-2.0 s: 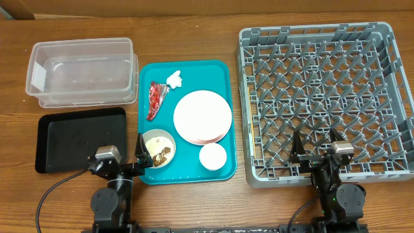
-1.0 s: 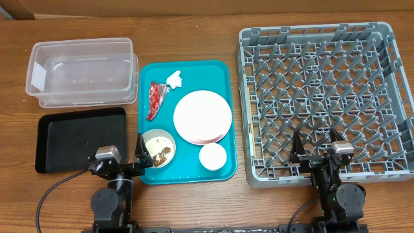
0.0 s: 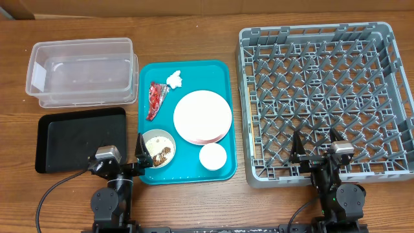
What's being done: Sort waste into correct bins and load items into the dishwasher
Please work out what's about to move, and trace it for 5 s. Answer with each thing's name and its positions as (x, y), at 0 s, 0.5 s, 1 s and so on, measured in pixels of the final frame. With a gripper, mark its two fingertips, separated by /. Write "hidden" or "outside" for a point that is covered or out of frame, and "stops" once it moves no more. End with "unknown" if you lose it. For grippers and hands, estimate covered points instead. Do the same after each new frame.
white cup: (213, 157) (213, 157) (213, 157) (213, 157) (213, 157) (213, 157) (213, 157) (213, 157) (215, 157) (221, 135) (212, 91)
robot's left gripper: (107, 140)/(140, 134) (106, 135)/(139, 131) (108, 128)/(143, 128) (123, 89)/(156, 85) (148, 99)/(176, 92) (161, 120)/(186, 118) (195, 142)/(216, 149) (201, 151)/(212, 156) (203, 152)/(203, 152) (207, 135)/(207, 135) (196, 95)/(196, 95)
robot's right gripper: (296, 131)/(330, 129) (296, 130)/(330, 126) (299, 126)/(329, 122) (299, 96)/(336, 95) (274, 81)/(303, 82) (247, 106)/(278, 107) (279, 78)/(308, 95) (280, 79)/(310, 96) (282, 79)/(312, 96) (282, 81)/(312, 98) (250, 81)/(272, 82)

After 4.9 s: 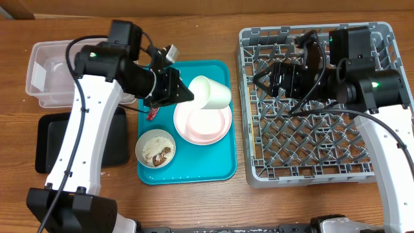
white cup: (210, 93) (222, 80) (224, 78) (225, 76) (230, 74) (237, 73) (261, 74) (317, 91) (321, 116) (290, 119) (274, 128)
robot's left gripper: (194, 97)/(194, 97) (207, 83)/(207, 83) (204, 76)/(204, 76) (209, 77)/(209, 77) (211, 77)/(211, 77) (215, 79)/(215, 79) (215, 81)/(216, 78) (214, 81)/(217, 79) (213, 82)/(217, 79) stops
robot's right gripper: (254, 80)/(279, 84) (238, 93)/(243, 82) (231, 89)/(238, 78) (228, 87)/(236, 76) (239, 85)/(242, 73) (229, 91)/(230, 80) (253, 75)/(257, 71) (317, 95)/(334, 107) (317, 113)/(338, 126) (278, 120)/(299, 126) (264, 124)/(288, 128)

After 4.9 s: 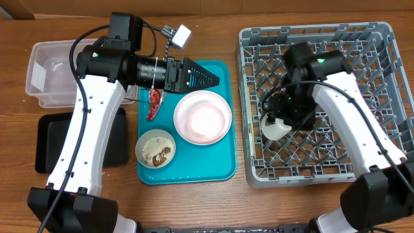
white cup: (276, 126) (268, 134) stops
pink bowl: (205, 120) (205, 120) (205, 120) (205, 120) (205, 120) (205, 121) (208, 116) (214, 79) hidden hidden hidden
robot's left gripper: (211, 82)/(218, 80) (210, 84)/(218, 81) (201, 87)/(215, 82) (134, 104)/(166, 90) (121, 111)/(156, 95) (122, 111)/(156, 95) (122, 111)/(156, 95) (121, 111)/(156, 95) (122, 108)/(156, 92) stops
robot's right gripper: (269, 124)/(291, 129) (262, 121)/(292, 127) (249, 103)/(272, 104) (212, 121)/(233, 113) (215, 120)/(230, 113) (220, 123)/(225, 121) (223, 118)/(223, 118) (255, 67)/(256, 67) (344, 47)/(344, 47) (382, 68)/(383, 68) (378, 76)/(378, 76)

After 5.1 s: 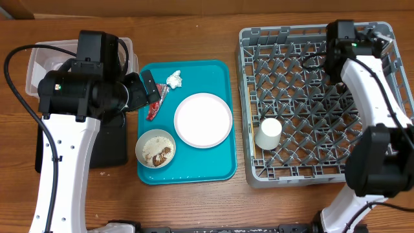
pink bowl: hidden (354, 60) (341, 61) (338, 62) (359, 60) (359, 60) (360, 60) (363, 60) (358, 60) (356, 60) (364, 61)
robot's right gripper: (374, 78)/(374, 78) (361, 76)/(361, 76) (346, 76)/(346, 76) (345, 72)/(345, 72) (369, 71)/(369, 71) (366, 74)/(366, 74) (368, 73)/(368, 73) (372, 74)/(372, 74) (368, 74)/(368, 74) (357, 67)/(357, 67) (380, 71)/(380, 71)

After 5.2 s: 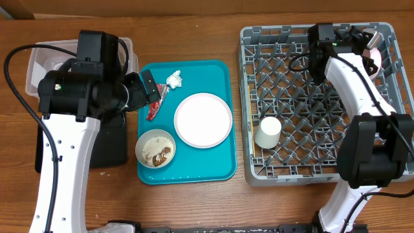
white cup: (268, 133) (271, 137) (273, 141) stops
pink bowl: (369, 62) (353, 65) (344, 65) (342, 65) (336, 65) (328, 66) (320, 71) (320, 70) (321, 70) (319, 68) (318, 66)
robot's right gripper: (377, 72)/(377, 72) (360, 71)/(360, 71) (322, 71)/(337, 72) (319, 63)/(335, 66) (360, 68)/(360, 68) (338, 55)/(338, 56) (311, 53)/(312, 53) (228, 91)/(245, 87) (214, 103)/(228, 96) (213, 108)/(225, 100) (217, 108)/(224, 104)

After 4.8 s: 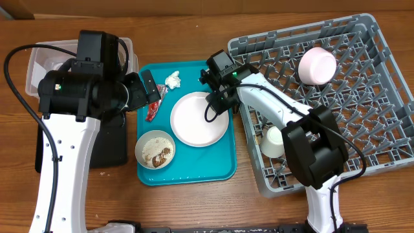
pale pink plate: (199, 119) (198, 120) (197, 124) (195, 121) (199, 85) (259, 30) (315, 44) (307, 52) (299, 61) (296, 68) (293, 73)
robot's right gripper: (215, 107)/(223, 101) (212, 106)/(224, 98) (216, 118)/(223, 113) (219, 110)/(219, 110) (227, 71)/(227, 71) (312, 32)/(312, 32) (358, 51)/(358, 51) (337, 65)/(337, 65) (334, 61)/(335, 61) (332, 65)/(332, 65) (320, 70)/(332, 72)

